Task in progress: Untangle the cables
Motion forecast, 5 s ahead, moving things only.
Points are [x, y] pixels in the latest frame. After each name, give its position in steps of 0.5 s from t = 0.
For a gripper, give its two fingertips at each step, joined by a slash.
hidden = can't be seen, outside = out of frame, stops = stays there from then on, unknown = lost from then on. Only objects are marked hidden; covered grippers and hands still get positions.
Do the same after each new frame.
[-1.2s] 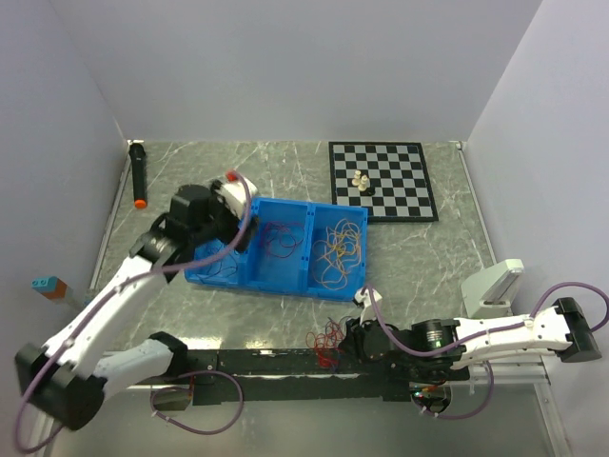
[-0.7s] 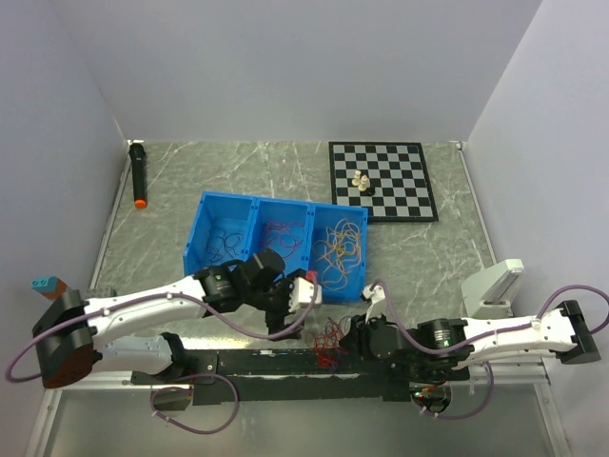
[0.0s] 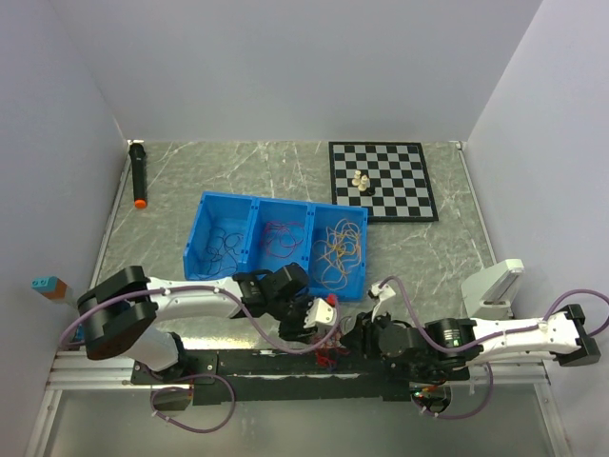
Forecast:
red cable: [327, 346] [324, 339] [311, 336] [301, 334] [299, 331] [299, 328] [306, 274] [298, 178] [287, 139] [289, 172] [288, 234]
dark purple cable: [334, 343] [331, 340] [319, 337] [309, 334] [306, 332] [305, 329] [315, 323] [322, 330] [324, 335] [322, 331] [320, 330]
robot's left gripper: [312, 332]/[309, 343] [310, 326]/[310, 326] [293, 321]/[293, 321] [279, 326]/[279, 326] [275, 324]/[275, 324] [275, 321]/[275, 321] [292, 241]/[292, 241] [275, 141]/[275, 141] [242, 86]/[242, 86] [272, 146]/[272, 146] [278, 204]/[278, 204]
robot's right gripper: [341, 340]/[349, 336] [341, 344]/[351, 338] [331, 337]/[342, 331] [318, 334]/[330, 326] [313, 333]/[324, 325] [314, 331]/[315, 330] [326, 335]/[326, 335] [342, 347]/[342, 347] [347, 348]/[347, 348] [344, 344]/[344, 344] [345, 337]/[345, 337]

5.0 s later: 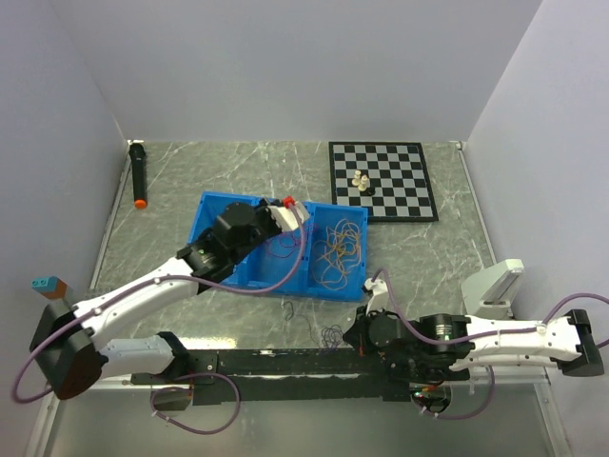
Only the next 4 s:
red cable: [288, 234] [279, 241] [273, 246] stops
dark purple cable: [320, 330] [316, 327] [302, 316] [265, 285] [230, 231] [220, 205] [222, 224] [224, 253] [224, 255]
robot's left gripper: [278, 204]/[278, 204] [275, 214]/[282, 223] [266, 143]/[294, 173] [185, 132]/[224, 150] [126, 150]/[169, 149] [140, 173]/[180, 171] [143, 179]/[183, 177] [148, 179]/[187, 178] [159, 190]/[195, 189]
robot's right gripper: [345, 337]/[345, 337] [346, 335]/[346, 335] [334, 318]/[334, 318] [274, 255]/[274, 255] [226, 205]/[226, 205] [223, 191]/[223, 191] [219, 206]/[224, 202] [227, 221]/[254, 205] [305, 220]/[336, 210]

